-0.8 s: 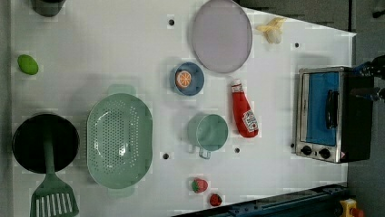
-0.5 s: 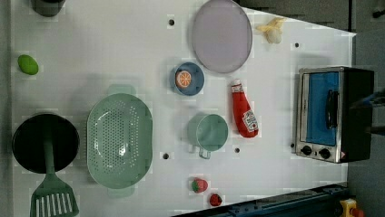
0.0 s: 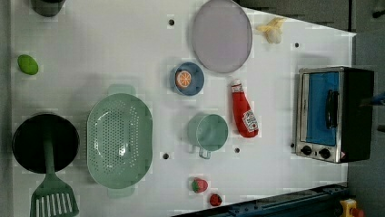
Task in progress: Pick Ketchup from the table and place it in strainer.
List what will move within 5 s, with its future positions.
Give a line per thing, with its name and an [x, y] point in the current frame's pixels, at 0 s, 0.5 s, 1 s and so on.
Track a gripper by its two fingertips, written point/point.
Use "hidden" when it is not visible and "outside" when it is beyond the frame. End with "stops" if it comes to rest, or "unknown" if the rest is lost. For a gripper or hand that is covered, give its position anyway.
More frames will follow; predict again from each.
red ketchup bottle: [244, 111] [244, 111] [244, 111] [244, 111] [244, 114] [246, 104] [237, 107] [228, 111] [215, 116] [181, 126] [147, 137]
black robot gripper: [360, 104]/[378, 128] [291, 110]/[312, 121] [264, 116]/[284, 115] [250, 108]/[269, 108] [232, 127]/[250, 123] [235, 117]/[253, 115] [223, 123]/[242, 123] [211, 128]/[231, 130] [202, 132]/[224, 136] [216, 126]/[242, 135] [230, 121]/[259, 133]

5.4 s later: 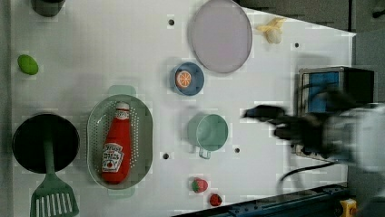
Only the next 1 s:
black robot gripper: [242, 116]/[274, 132] [291, 110]/[315, 132] [341, 104]/[355, 132]

